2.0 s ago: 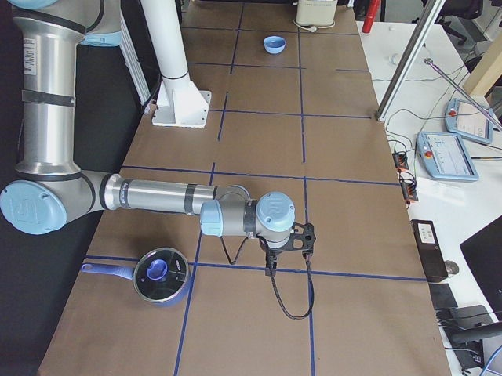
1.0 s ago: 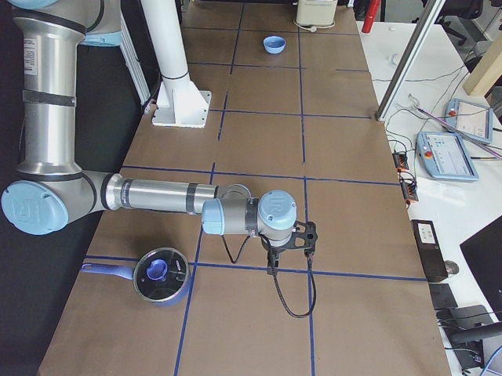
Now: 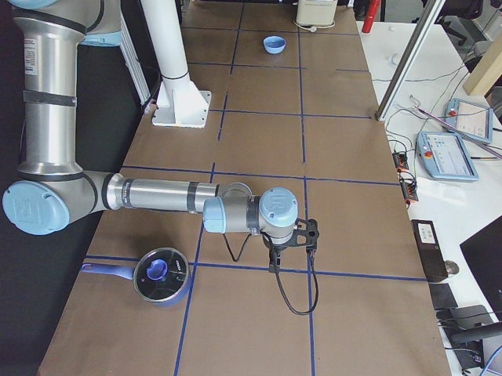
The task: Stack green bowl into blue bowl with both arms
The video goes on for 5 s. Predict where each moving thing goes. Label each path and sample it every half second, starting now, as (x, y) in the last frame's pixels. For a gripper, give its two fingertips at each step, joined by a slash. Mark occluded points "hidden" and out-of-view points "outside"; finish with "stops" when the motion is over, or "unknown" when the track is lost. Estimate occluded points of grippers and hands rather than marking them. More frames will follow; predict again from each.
blue bowl: (274, 45) (274, 45) (274, 45) (274, 45) (273, 44) (273, 45) (274, 66) (275, 86) (275, 103) (272, 106) (271, 107)
robot's left gripper: (284, 0)/(282, 6) (280, 22)/(280, 27) (277, 32)/(277, 38) (276, 36)/(275, 40) (275, 39)/(275, 40) (275, 40)/(275, 40) (285, 58)/(285, 58) (278, 86)/(279, 86) (270, 97)/(271, 97) (268, 99)/(268, 99) (266, 94)/(270, 99)
robot's right gripper: (277, 237)/(275, 265) (278, 235)/(276, 263) (278, 234)/(276, 262) (278, 234)/(277, 262) (279, 232)/(278, 260) (281, 230)/(280, 258) (286, 225)/(285, 253) (291, 221)/(290, 249) stops

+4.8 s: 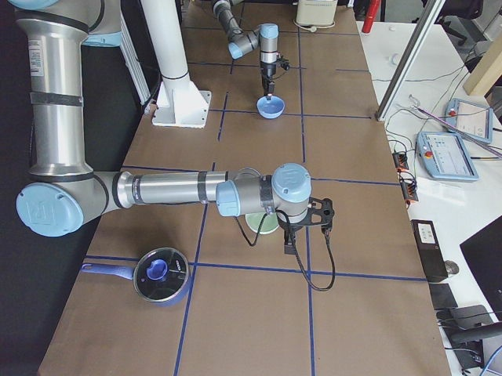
green bowl: (262, 219) (262, 219) (262, 219) (264, 217) (265, 216) (266, 215) (271, 201) (279, 172) (285, 144) (289, 118) (282, 99)
robot's left gripper: (267, 97)/(269, 100) (267, 87)/(272, 93) (269, 70)/(275, 75) (269, 56)/(272, 63) (269, 49)/(272, 56) (271, 48)/(274, 55) (270, 47)/(273, 54) (274, 41)/(276, 49) (278, 26)/(279, 35) (281, 13)/(279, 22) (280, 12)/(277, 20)
robot's right gripper: (292, 220)/(290, 248) (291, 221)/(289, 249) (283, 221)/(280, 246) (272, 222)/(269, 245) (265, 228)/(262, 251) (264, 233)/(263, 242) (262, 225)/(262, 226) (271, 194)/(271, 195) (287, 162)/(287, 163) (292, 133)/(292, 134) (278, 105)/(278, 106)

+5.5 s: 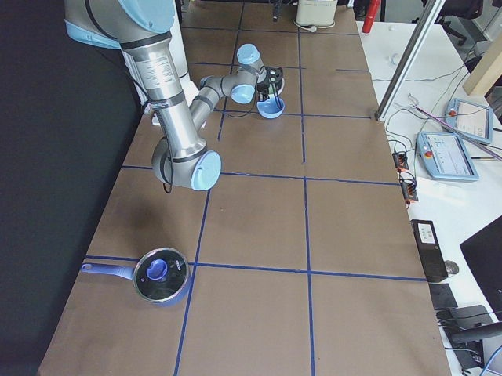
green bowl: (271, 84) (272, 90) (273, 95) (272, 101) stops
robot's left gripper: (280, 12)/(277, 21) (280, 12)/(277, 21) (280, 12)/(277, 21) (280, 12)/(277, 21) (280, 12)/(277, 21) (280, 12)/(277, 21) (282, 7)/(280, 16) (284, 0)/(281, 7) outside/(281, 2) stops
robot's right gripper: (267, 98)/(267, 99) (269, 102)/(269, 103) (271, 105)/(270, 105) (271, 104)/(269, 110) (278, 97)/(272, 113) (284, 101)/(280, 118) (289, 131)/(290, 149) (290, 174)/(293, 196) (291, 198)/(294, 223) (287, 223)/(288, 249) (281, 235)/(280, 263)

